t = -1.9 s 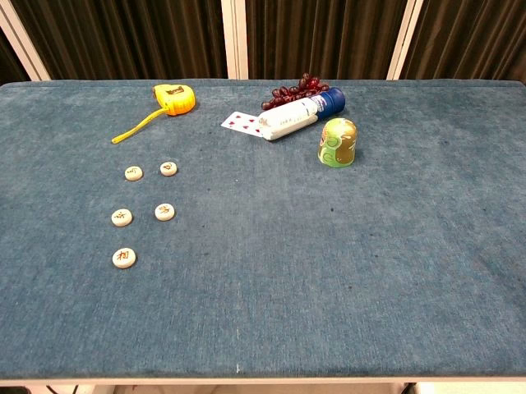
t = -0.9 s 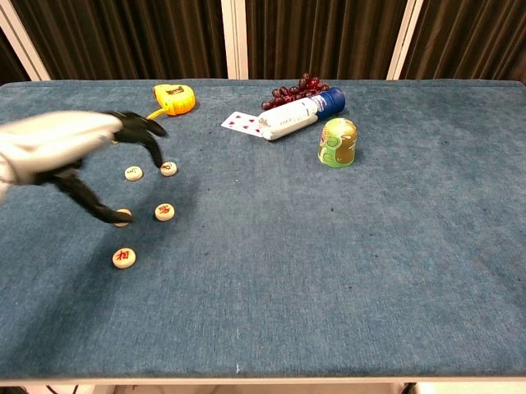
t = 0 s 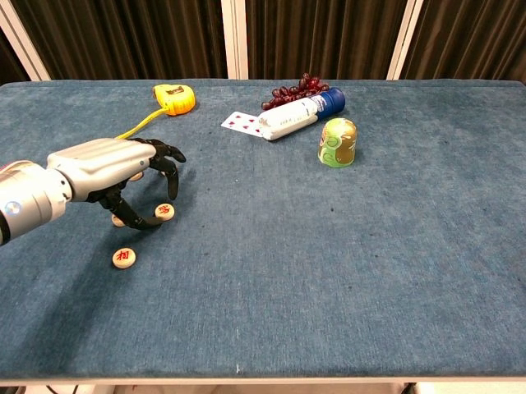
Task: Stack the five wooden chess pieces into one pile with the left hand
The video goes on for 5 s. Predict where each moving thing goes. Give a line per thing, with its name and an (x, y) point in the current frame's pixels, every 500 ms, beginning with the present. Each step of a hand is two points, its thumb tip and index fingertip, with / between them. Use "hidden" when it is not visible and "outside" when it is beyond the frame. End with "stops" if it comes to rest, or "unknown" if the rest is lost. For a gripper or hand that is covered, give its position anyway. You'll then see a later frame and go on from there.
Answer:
round wooden chess piece: (164, 212) (164, 212) (144, 179) (131, 162) (130, 166) stops
left robot hand: (160, 221)/(173, 197) (160, 220)/(167, 203) (142, 188)/(146, 171) (129, 170)/(132, 154) (128, 173)/(131, 158) (126, 173)/(130, 158) (128, 170)/(134, 155) (156, 175)/(161, 156) (163, 176)/(168, 158) stops

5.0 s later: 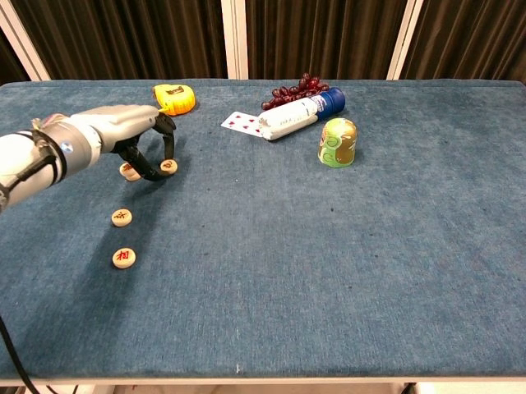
round wooden chess piece: (168, 167) (136, 154) (129, 159) (126, 161) stops
left robot hand: (166, 174)/(169, 158) (134, 162)/(136, 145) (127, 166)/(129, 151) (125, 169)/(126, 153) (125, 170)/(127, 154) (123, 170)/(127, 155) (124, 164)/(132, 141) (106, 225)/(122, 195) (108, 227)/(123, 200) (112, 229)/(125, 206) (119, 218)/(126, 201)

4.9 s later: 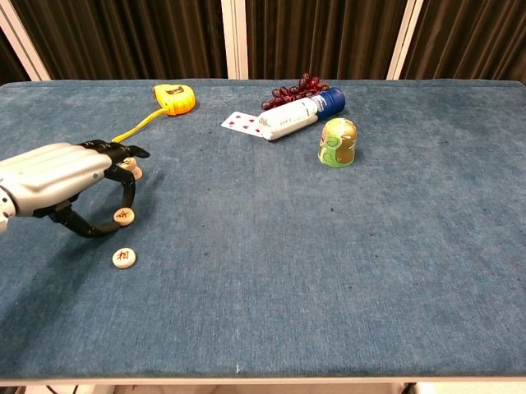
round wooden chess piece: (124, 217) (125, 181) (126, 153) (123, 156) stops
round wooden chess piece: (124, 258) (124, 258) (124, 258) (124, 258) (124, 258) (124, 258) (124, 258) (124, 258) (123, 259) (123, 251) (127, 197)
left robot hand: (118, 225)/(127, 208) (122, 189)/(126, 173) (124, 160)/(125, 146) (121, 162)/(122, 148) (120, 163)/(121, 148) (119, 163)/(124, 146) (115, 180)/(127, 153) (111, 263)/(131, 228) (115, 267)/(130, 241) (118, 262)/(129, 241) (122, 208)/(132, 187)

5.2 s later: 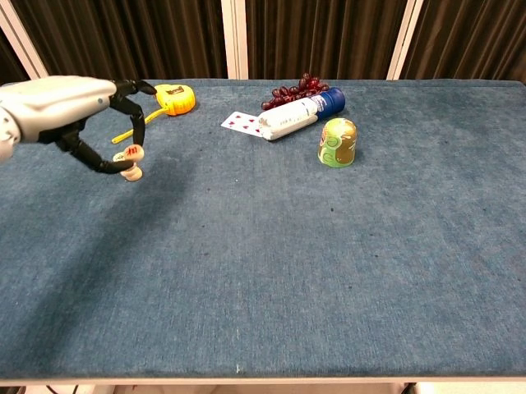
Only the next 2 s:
round wooden chess piece: (134, 154) (132, 147) (123, 150) stops
left robot hand: (131, 164)/(138, 144) (132, 155)/(134, 139) (124, 157)/(125, 142) (122, 159)/(125, 143) (99, 141)/(109, 114)

